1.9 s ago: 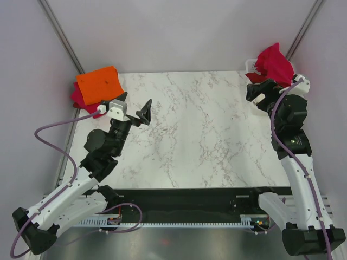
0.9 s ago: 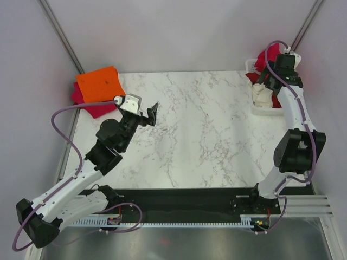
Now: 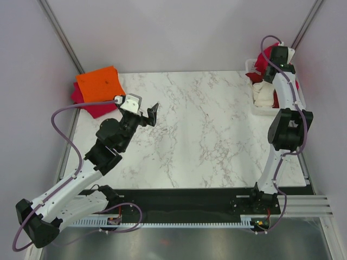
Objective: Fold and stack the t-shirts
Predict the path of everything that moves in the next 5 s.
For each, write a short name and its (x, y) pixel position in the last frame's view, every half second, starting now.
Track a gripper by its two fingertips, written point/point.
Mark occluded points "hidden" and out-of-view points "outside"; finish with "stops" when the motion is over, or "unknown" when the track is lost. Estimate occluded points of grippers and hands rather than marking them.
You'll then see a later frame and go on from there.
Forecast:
cream t-shirt: (267, 92) (279, 49) (242, 124) (242, 125) (242, 125) (238, 122) (214, 112) (168, 116) (180, 157) (180, 163) (179, 163)
crimson t-shirt: (277, 69) (279, 77) (276, 77) stops
robot's left gripper: (136, 95)/(157, 103) (136, 94)/(157, 102) (137, 95)/(158, 102) (155, 98)/(172, 106) (151, 97)/(170, 105) (148, 96)/(167, 104) (121, 90)/(142, 92) (109, 91)/(131, 89) (130, 97)/(150, 97) (154, 102)/(169, 103) (163, 109)/(176, 110)
robot's right gripper: (272, 81)/(272, 81) outside (252, 101)/(268, 112) (206, 125)/(224, 129) (202, 141)/(217, 144) (206, 146)/(206, 146) (168, 68)/(168, 68) (215, 107)/(215, 107) (230, 150)/(230, 150) (218, 150)/(218, 150) (216, 152)/(216, 152)

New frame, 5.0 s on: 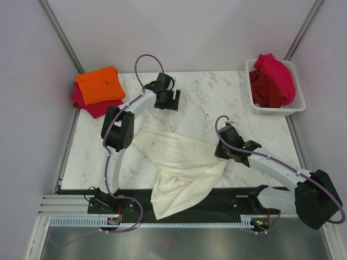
cream t-shirt: (179, 163) (180, 156) (184, 119) (194, 99) (198, 126) (198, 126) (198, 126) (198, 126) (193, 115) (198, 176) (187, 144)
robot's left gripper: (164, 109)/(177, 110) (169, 110)/(169, 110) (118, 57)/(118, 57) (124, 66)/(124, 66) (146, 120)/(163, 123) (140, 144)/(157, 143) (147, 145)/(160, 143) (157, 143)/(157, 143) (113, 90)/(113, 90) (32, 132)/(32, 132) (126, 39)/(126, 39)
robot's right gripper: (216, 152)/(216, 152) (220, 152)/(220, 152) (250, 94)/(250, 94) (264, 111)/(264, 111) (252, 130)/(252, 130) (249, 131)/(249, 131) (249, 133)/(249, 133) (249, 132)/(249, 132) (293, 106)/(293, 106) outside (271, 61)/(271, 61)

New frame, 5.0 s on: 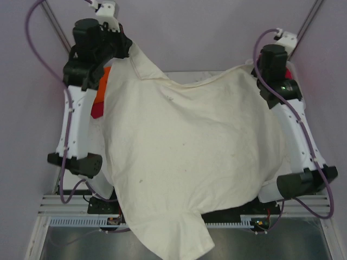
cream t-shirt: (187, 144) (195, 111) (196, 105) (196, 105) (194, 106) (194, 106) (194, 106) (194, 106) (194, 106) (193, 107) (192, 119)
robot's left gripper: (130, 41)/(130, 41) (131, 82)/(146, 81) (148, 103)/(163, 102) (148, 124)/(162, 121) (137, 150)/(152, 147) (136, 145)/(151, 141) (136, 155)/(151, 151) (139, 154)/(154, 150) (162, 148)/(162, 148) (157, 139)/(157, 139) (148, 168)/(148, 168)
robot's right gripper: (264, 64)/(264, 64) (229, 82)/(247, 86) (220, 105)/(237, 110) (217, 123)/(232, 128) (214, 140)/(229, 146) (215, 128)/(230, 133) (217, 132)/(233, 136) (217, 135)/(234, 139) (218, 137)/(234, 140) (220, 137)/(237, 141) (225, 140)/(242, 148)

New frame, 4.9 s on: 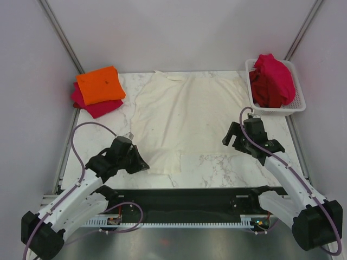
cream t-shirt: (192, 119) (191, 122) (191, 126) (191, 127) (191, 128) (191, 129) (190, 130) stops
robot's left gripper: (148, 166)/(148, 166) (150, 179)/(150, 179) (142, 158)/(158, 152) (150, 144)/(165, 141) (155, 149)/(167, 146) (153, 158)/(165, 155) (151, 163)/(162, 160) (151, 167)/(162, 164) stops
robot's right gripper: (223, 140)/(240, 147) (232, 141)/(248, 151) (219, 123)/(236, 130) (176, 85)/(185, 85) (168, 91)/(171, 91) (172, 81)/(175, 81) (165, 82)/(176, 83) (158, 90)/(167, 88) (164, 89)/(164, 89) (174, 81)/(179, 81) (185, 77)/(199, 78)

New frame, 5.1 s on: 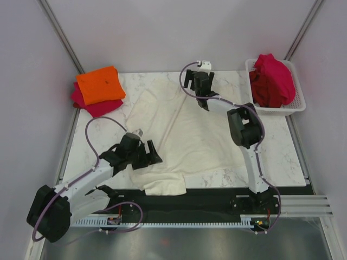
cream t-shirt: (189, 132) (189, 132) (189, 132) (191, 126) stops
robot's left gripper: (148, 165)/(161, 160) (152, 109)/(167, 104) (150, 102)/(163, 97) (147, 90)/(159, 85) (139, 81)/(150, 75) (144, 94)/(159, 92) (150, 176)/(165, 177) (150, 192)/(165, 189) (154, 191)/(165, 188) (154, 180)/(154, 180) (146, 172)/(146, 172)
robot's right gripper: (188, 79)/(204, 80) (205, 76)/(222, 78) (204, 92)/(217, 95) (220, 81)/(231, 88) (211, 85)/(224, 91) (226, 74)/(244, 80) (228, 113)/(246, 119) (231, 113)/(250, 119) (230, 118)/(249, 123) (232, 122)/(251, 128) (232, 148)/(248, 158)

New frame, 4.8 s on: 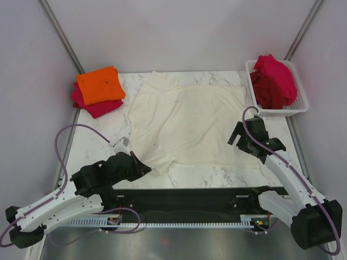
robot's left gripper: (150, 169)/(150, 169) (139, 177)/(139, 177) (140, 178)/(140, 178) (139, 177)/(139, 177) (141, 170)/(141, 170) (145, 169)/(145, 169) (153, 135)/(153, 135) (153, 122)/(153, 122) (144, 119)/(144, 119) (128, 121)/(144, 120) (121, 149)/(137, 142)
robot's right gripper: (230, 140)/(247, 149) (236, 155)/(251, 167) (236, 163)/(249, 175) (241, 170)/(241, 170) (247, 155)/(247, 155) (254, 152)/(254, 152) (248, 133)/(248, 133) (249, 126)/(249, 126) (246, 128)/(246, 128) (240, 117)/(255, 125) (243, 130)/(258, 141)

